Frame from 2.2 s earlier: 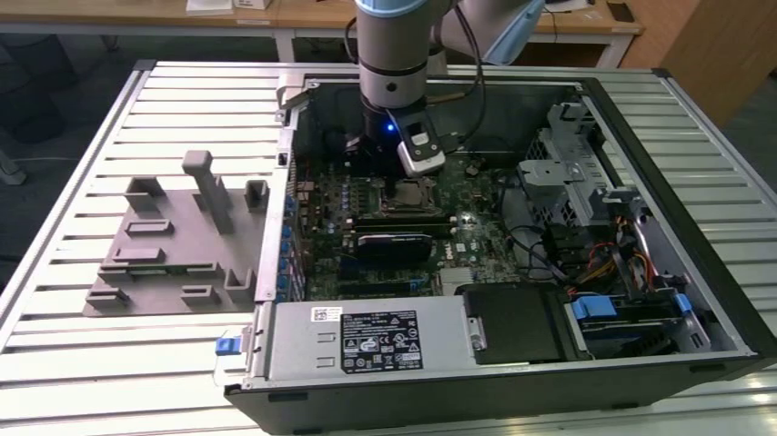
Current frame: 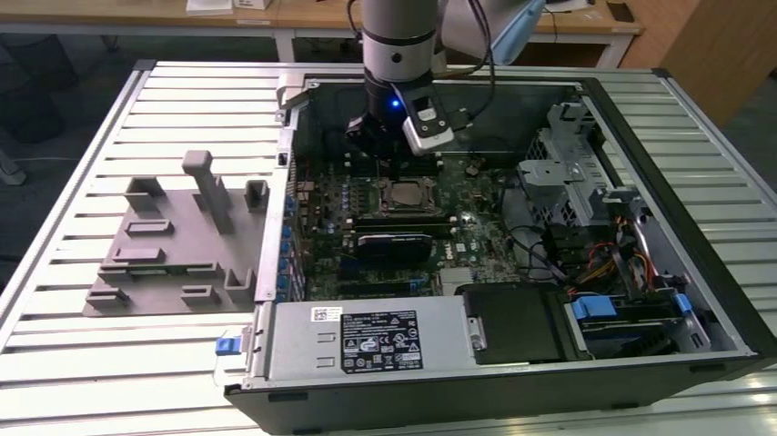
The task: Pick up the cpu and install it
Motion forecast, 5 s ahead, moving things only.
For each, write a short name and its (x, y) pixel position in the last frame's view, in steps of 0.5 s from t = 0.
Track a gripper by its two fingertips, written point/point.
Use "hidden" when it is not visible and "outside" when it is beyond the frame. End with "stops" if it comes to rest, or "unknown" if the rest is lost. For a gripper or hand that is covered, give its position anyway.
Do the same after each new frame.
gripper: (393, 181)/(393, 181) (403, 181)/(403, 181) (407, 181)/(407, 181) (407, 179)/(407, 179) (407, 179)/(407, 179) (407, 179)/(407, 179) (405, 179)/(404, 179) (397, 180)/(396, 180) (387, 180)/(386, 179) (377, 178)/(376, 178) (371, 174)/(371, 174)

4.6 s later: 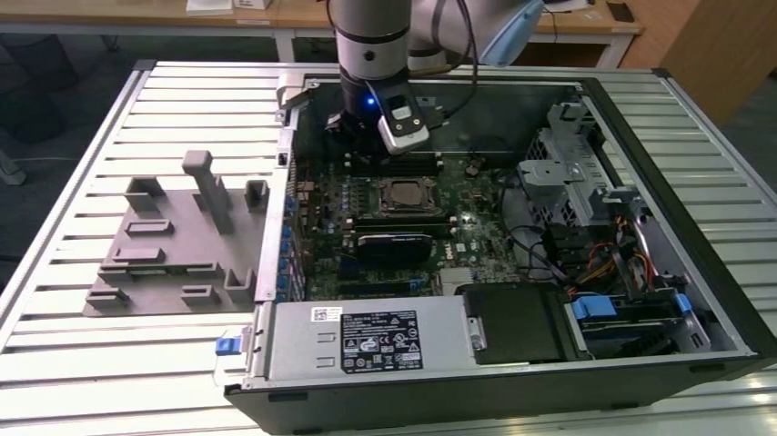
metal CPU socket lever: (378, 166) (378, 166) (378, 166) (378, 166) (379, 165) (380, 165) (381, 165) (387, 166) (393, 168) (399, 169) (401, 170)
gripper: (375, 177)/(375, 177) (371, 173)/(370, 173) (368, 169)/(367, 169) (367, 166)/(367, 166) (367, 162)/(367, 162) (369, 161)/(368, 161) (375, 161)/(375, 161) (384, 161)/(384, 161) (392, 161)/(392, 161) (399, 162)/(398, 162) (402, 162)/(401, 162)

